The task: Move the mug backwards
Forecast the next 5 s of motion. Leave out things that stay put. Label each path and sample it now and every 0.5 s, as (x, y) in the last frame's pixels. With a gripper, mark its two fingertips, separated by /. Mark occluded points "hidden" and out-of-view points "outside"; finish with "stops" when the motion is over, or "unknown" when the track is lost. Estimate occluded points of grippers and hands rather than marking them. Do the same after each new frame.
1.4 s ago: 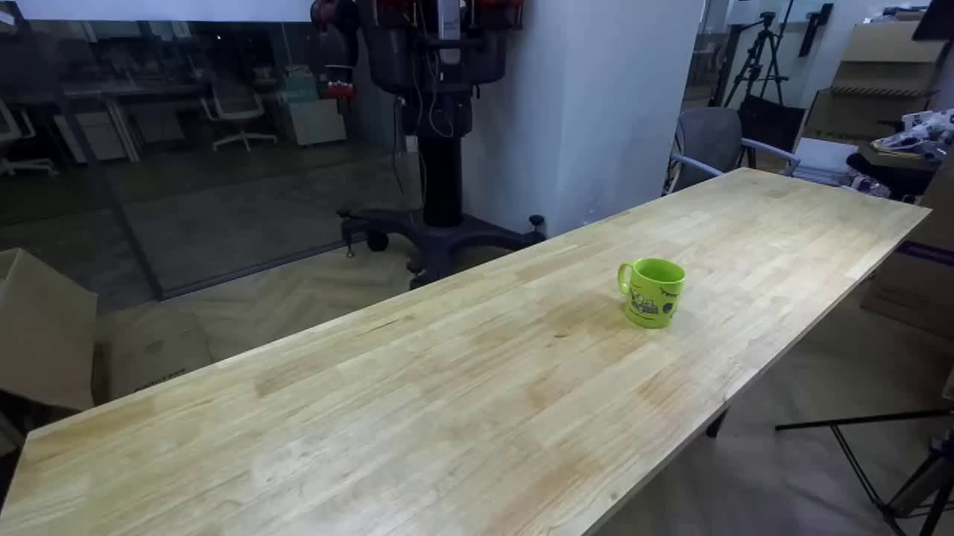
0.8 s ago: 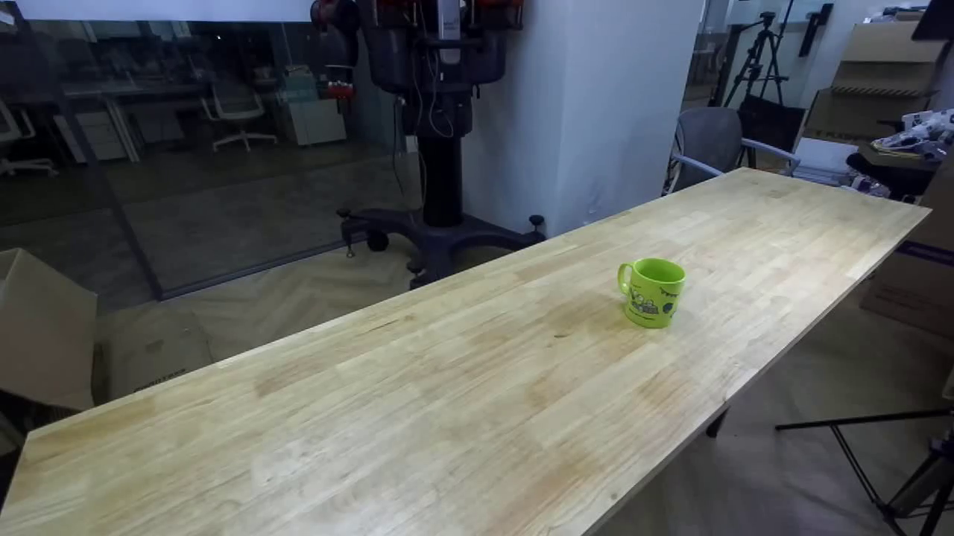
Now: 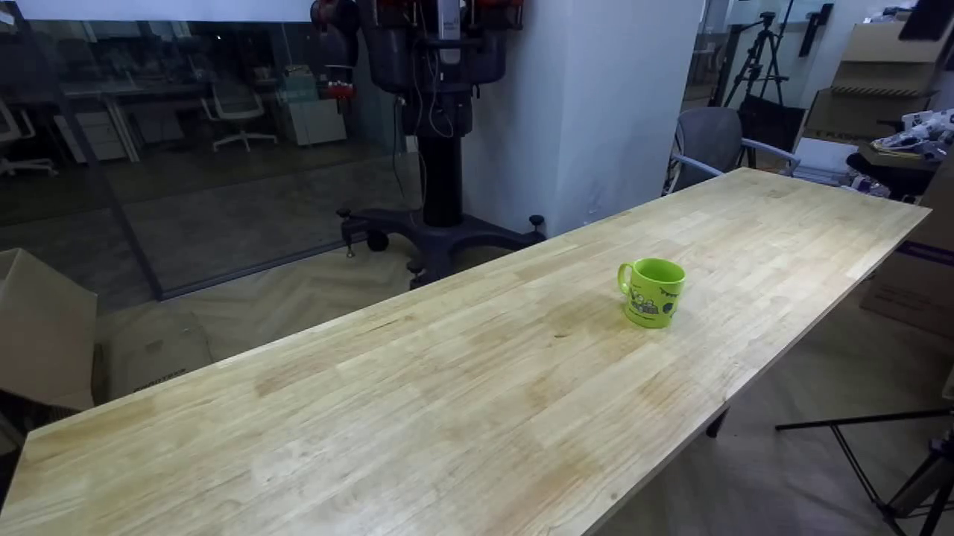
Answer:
green printed mug: (651, 293) (651, 293) (651, 293) (651, 293) (651, 293) (651, 293) (651, 293) (651, 293) (647, 293) (641, 292) (624, 291)
gripper: outside/(918, 39) (802, 99)/(753, 91) (733, 170)/(690, 182) (732, 173)/(690, 186) (685, 214)/(655, 234) (661, 240)/(637, 261) (661, 252)/(638, 273) (654, 272)/(632, 292) (641, 285)/(627, 296) (636, 292)/(634, 294) (621, 297)/(618, 299)

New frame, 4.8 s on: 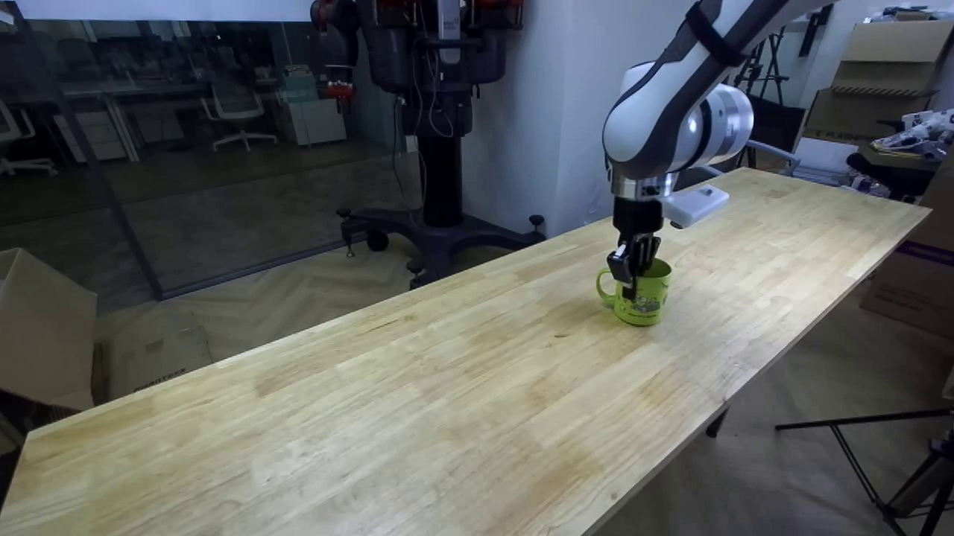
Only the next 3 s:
green printed mug: (638, 292) (603, 288) (572, 283) (570, 295) stops
gripper: (631, 295)/(629, 298) (596, 293)/(593, 295) (561, 285)/(558, 287) (561, 299)/(558, 301) (556, 299)/(551, 302) (562, 286)/(539, 297) (573, 267)/(539, 283)

